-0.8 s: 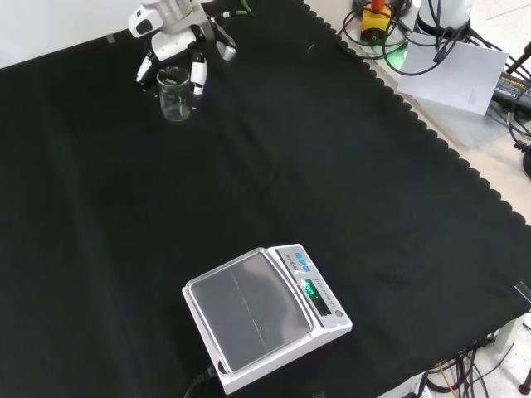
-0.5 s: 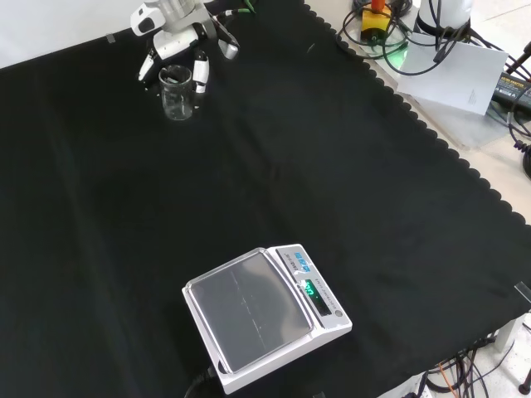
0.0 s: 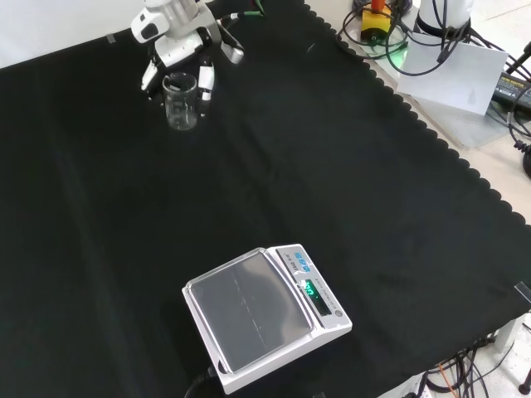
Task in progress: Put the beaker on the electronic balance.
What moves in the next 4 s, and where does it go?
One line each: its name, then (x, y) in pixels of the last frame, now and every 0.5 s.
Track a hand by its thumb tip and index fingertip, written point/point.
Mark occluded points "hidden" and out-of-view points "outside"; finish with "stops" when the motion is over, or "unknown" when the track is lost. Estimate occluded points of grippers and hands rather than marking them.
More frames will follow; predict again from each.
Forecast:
clear glass beaker: (181, 102) (196, 134) (213, 173) (218, 221) (234, 242) (249, 263) (259, 275) stops
robot hand: (202, 113)/(163, 102) (222, 144)/(178, 135) (242, 181)/(193, 177) (249, 226)/(197, 227) (264, 243)/(213, 252) (278, 261)/(229, 276) (290, 270)/(235, 291) (299, 267)/(226, 289) (305, 264)/(219, 289)

